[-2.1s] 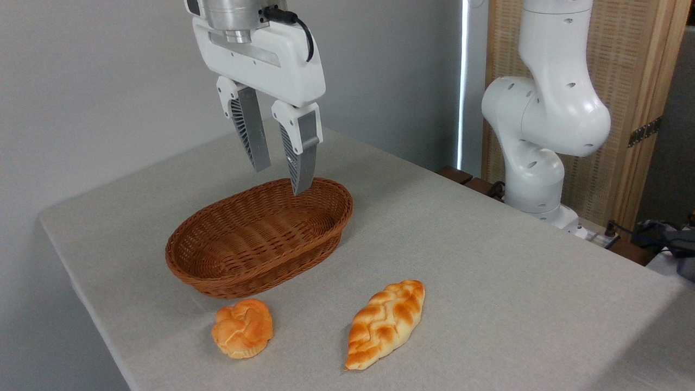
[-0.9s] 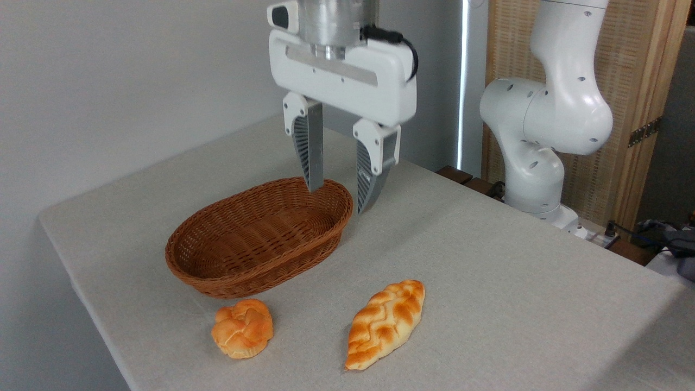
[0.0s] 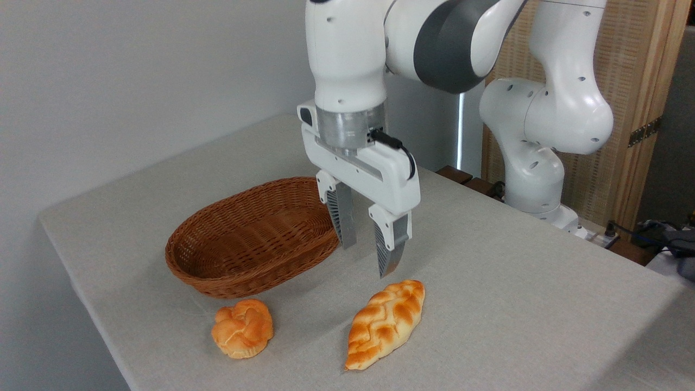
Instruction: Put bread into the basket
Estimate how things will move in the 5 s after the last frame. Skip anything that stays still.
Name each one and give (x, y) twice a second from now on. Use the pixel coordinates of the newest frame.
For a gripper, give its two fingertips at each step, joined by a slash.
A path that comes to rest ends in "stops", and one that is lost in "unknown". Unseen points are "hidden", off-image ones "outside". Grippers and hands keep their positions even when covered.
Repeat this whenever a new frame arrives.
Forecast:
long braided bread: (386, 323) (386, 323) (392, 324) (384, 325) (386, 326) (383, 323) (384, 323) (384, 323) (382, 322) (342, 271) (278, 213)
robot gripper: (349, 247)/(384, 276) (363, 285)/(399, 314) (367, 316)/(407, 346) (349, 306)/(389, 338) (357, 313)/(396, 343) (368, 311)/(408, 340) (371, 313)/(405, 338) (374, 315)/(401, 336) (371, 313)/(395, 331) (330, 259)/(354, 276) (266, 204)/(287, 218)

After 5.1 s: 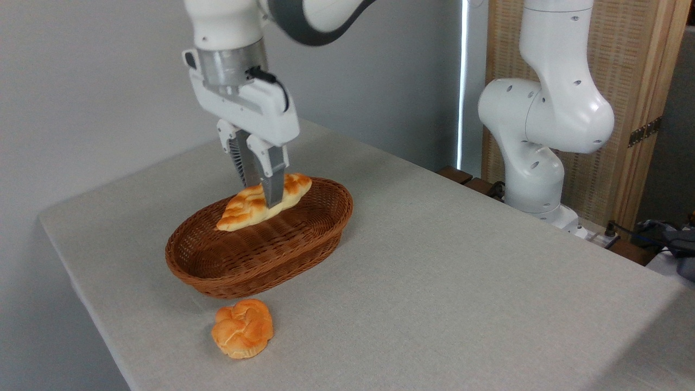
long braided bread: (264, 202) (256, 211) (248, 220) (242, 230) (244, 243) stops
robot gripper: (252, 193)/(273, 206) (243, 201)/(265, 216) (234, 209)/(258, 225) (225, 213)/(251, 231) (217, 200)/(249, 223) (234, 188)/(268, 213) (261, 186)/(297, 210) (270, 182)/(305, 207) (269, 178)/(304, 201) (270, 176)/(305, 198) (274, 174)/(309, 197)

